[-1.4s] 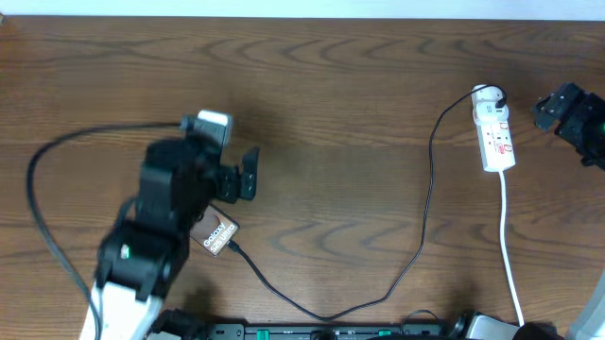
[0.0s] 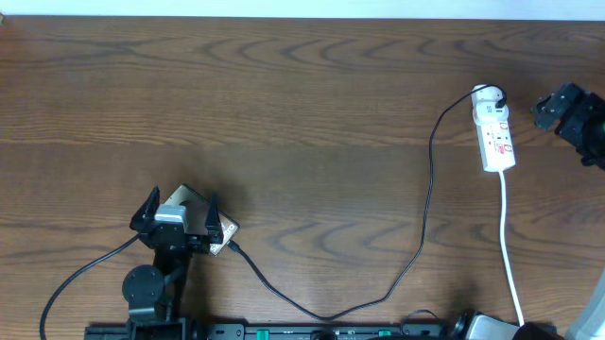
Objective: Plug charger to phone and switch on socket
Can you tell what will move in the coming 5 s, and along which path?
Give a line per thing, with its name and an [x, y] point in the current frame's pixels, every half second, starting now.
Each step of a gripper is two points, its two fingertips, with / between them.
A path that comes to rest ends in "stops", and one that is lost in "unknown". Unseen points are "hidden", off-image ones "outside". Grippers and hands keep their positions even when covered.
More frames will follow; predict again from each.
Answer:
robot's right gripper: [537, 107]/[585, 139] [537, 107]/[585, 139] [537, 107]/[585, 139] [542, 107]/[591, 139] [506, 109]/[568, 119] [454, 175]/[504, 177] [439, 193]/[486, 192] [428, 198]/[480, 188] stops

